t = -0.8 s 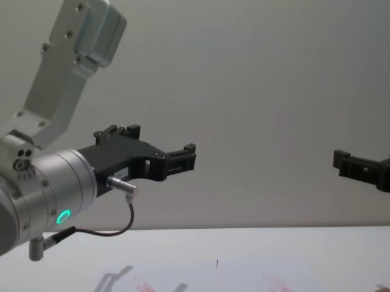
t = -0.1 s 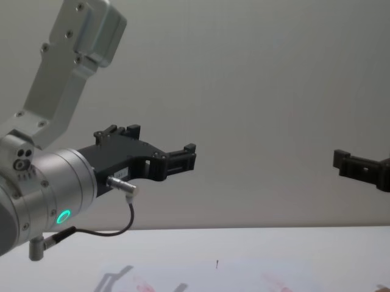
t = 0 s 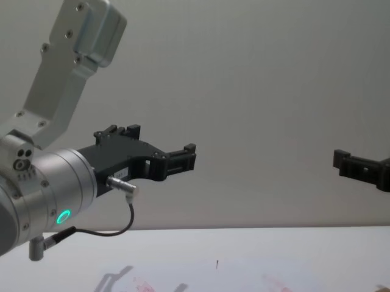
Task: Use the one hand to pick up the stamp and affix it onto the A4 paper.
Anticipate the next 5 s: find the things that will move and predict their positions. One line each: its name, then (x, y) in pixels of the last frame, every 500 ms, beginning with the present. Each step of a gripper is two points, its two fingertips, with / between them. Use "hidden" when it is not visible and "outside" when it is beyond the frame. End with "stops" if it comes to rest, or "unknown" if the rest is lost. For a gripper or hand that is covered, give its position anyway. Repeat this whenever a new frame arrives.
wooden stamp: (384, 290) (384, 290) (384, 290) (384, 290) hidden hidden (384, 290) (384, 290) (367, 279) (323, 251) (280, 252)
right gripper: (338, 158)/(389, 140) (338, 158)/(389, 140) (341, 163)/(389, 145) (358, 205)/(389, 185) (367, 265)/(389, 242) outside outside outside outside outside (274, 247)/(288, 238)

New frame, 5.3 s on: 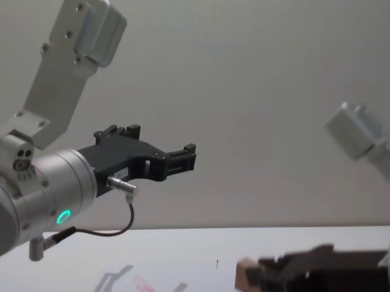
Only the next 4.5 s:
wooden stamp: (255, 280) hidden (257, 290) (277, 248) (339, 211) hidden hidden (383, 285) (380, 287) (375, 290)
white A4 paper with red marks: (212, 276) (211, 278) (217, 276) (222, 273) stops
right gripper: (249, 276)/(263, 267) (246, 291)/(259, 291) (253, 291)/(266, 291) (273, 246)/(288, 242) (333, 207)/(350, 201) outside outside (384, 291)/(389, 288) outside outside

